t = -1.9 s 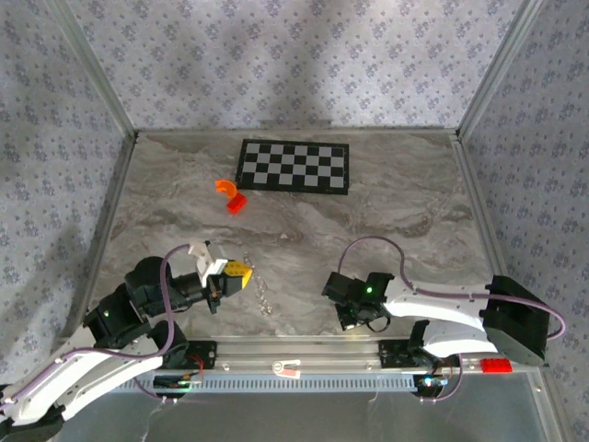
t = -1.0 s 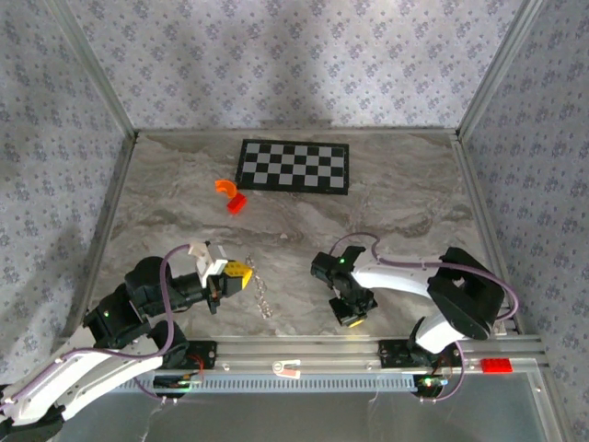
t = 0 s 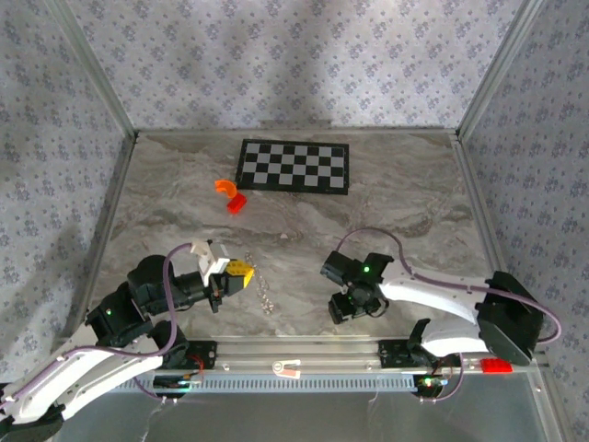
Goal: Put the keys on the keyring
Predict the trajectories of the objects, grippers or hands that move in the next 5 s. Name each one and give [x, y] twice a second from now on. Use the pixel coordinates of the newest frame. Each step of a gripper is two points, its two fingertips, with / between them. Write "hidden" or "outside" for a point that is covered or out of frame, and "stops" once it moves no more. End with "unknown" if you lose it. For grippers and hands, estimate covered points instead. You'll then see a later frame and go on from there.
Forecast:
robot's right gripper: [339, 318]/[357, 312] [345, 322]/[358, 318] [345, 318]/[352, 315] [349, 318]/[349, 317] [335, 308]/[335, 308] [340, 316]/[340, 315] [343, 320]/[344, 320] [335, 318]/[347, 313] [343, 320]/[353, 317] [340, 319]/[349, 316] [339, 317]/[344, 315]

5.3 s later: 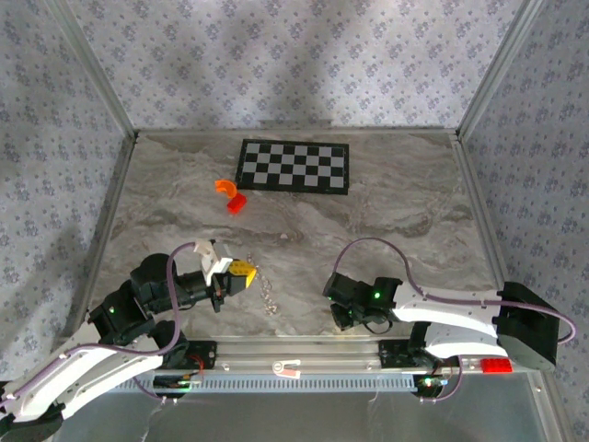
metal keyring holder with rings: [262, 283] [263, 283] [263, 283] [269, 285] [264, 301] [266, 303] [271, 297] [268, 294] [269, 294] [271, 293] [274, 292]
small key with pale tag: hidden hidden hidden [318, 301] [301, 299] [294, 297] [286, 295] [283, 290] [279, 289] stops
robot's left gripper: [255, 269]/[255, 269] [255, 269]/[255, 269] [255, 269]/[255, 269] [262, 273]/[262, 273] [260, 286]/[260, 286] [262, 288]/[262, 288] [264, 283]/[264, 283] [266, 280]/[266, 280] stops
robot's right gripper: [339, 317]/[343, 315] [340, 317]/[343, 316] [339, 315]/[340, 315] [318, 293]/[319, 293] [303, 291]/[303, 291] [296, 290]/[296, 290] [288, 287]/[288, 286] [284, 284]/[284, 284] [281, 284]/[281, 284] stops

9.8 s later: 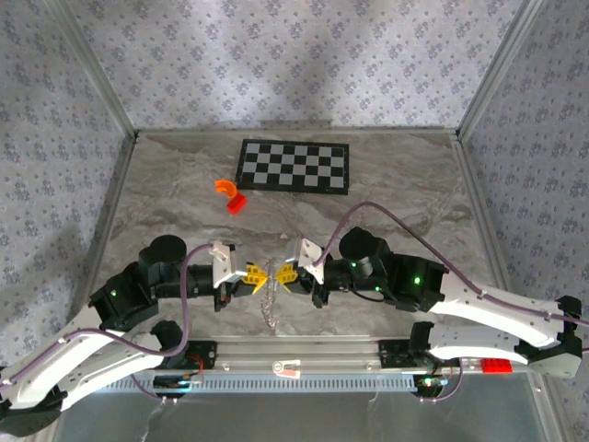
metal keyring holder with rings: [270, 291] [274, 290] [273, 291] [271, 291] [272, 290] [278, 286] [276, 287] [276, 287] [281, 286] stops
robot's left gripper: [267, 277]/[267, 277] [270, 275]/[270, 275] [270, 274]/[270, 274] [270, 272]/[270, 272] [271, 270]/[271, 270] [274, 266]/[274, 267] [270, 268]/[270, 268] [272, 268]/[272, 268] [276, 268]/[276, 268] stops
robot's right gripper: [278, 278]/[278, 277] [278, 278]/[278, 277] [277, 278]/[278, 278] [278, 282]/[278, 281] [277, 281]/[278, 278] [283, 289]/[287, 272] [295, 273]/[299, 259] [284, 283]/[288, 260] [280, 277]/[284, 260] [281, 270]/[284, 261] [282, 269]/[282, 269]

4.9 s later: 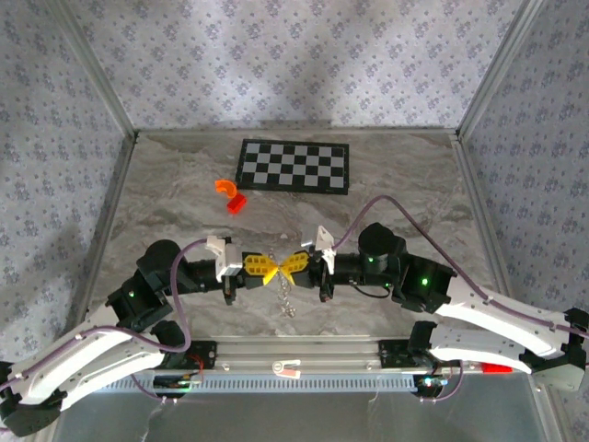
metal keyring holder with rings: [282, 284] [292, 282] [289, 278] [287, 276] [285, 274] [283, 272] [280, 272] [281, 272] [283, 275] [280, 278] [278, 279]
robot's left gripper: [277, 266]/[277, 266] [269, 258]/[272, 270] [268, 258]/[272, 271] [278, 250]/[282, 262] [282, 252]/[284, 260] [281, 259]/[281, 259] [279, 257]/[279, 257] stops
robot's right gripper: [282, 269]/[282, 268] [292, 270]/[292, 270] [293, 265]/[293, 264] [289, 260]/[289, 260] [290, 260]/[290, 260] [285, 261]/[286, 258] [285, 268]/[289, 255] [286, 260]/[287, 257] [287, 264]/[288, 261] [285, 266]/[285, 265] [282, 271]/[282, 270]

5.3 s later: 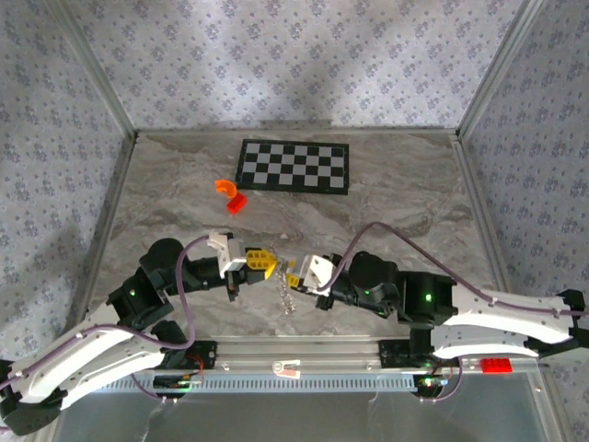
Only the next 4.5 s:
robot's left gripper: [276, 260]/[276, 260] [276, 264]/[276, 264] [277, 268]/[277, 268] [278, 268]/[278, 268] [280, 268]/[280, 268] [271, 263]/[273, 277] [280, 258]/[281, 270] [287, 254]/[288, 263] [287, 256]/[288, 263] [287, 259]/[287, 259]
robot's right gripper: [287, 275]/[290, 266] [298, 276]/[304, 259] [285, 274]/[290, 258] [282, 270]/[285, 260] [284, 269]/[285, 268] [293, 261]/[293, 260] [294, 268]/[294, 267] [294, 266]/[294, 266] [294, 263]/[294, 263] [292, 263]/[293, 257]

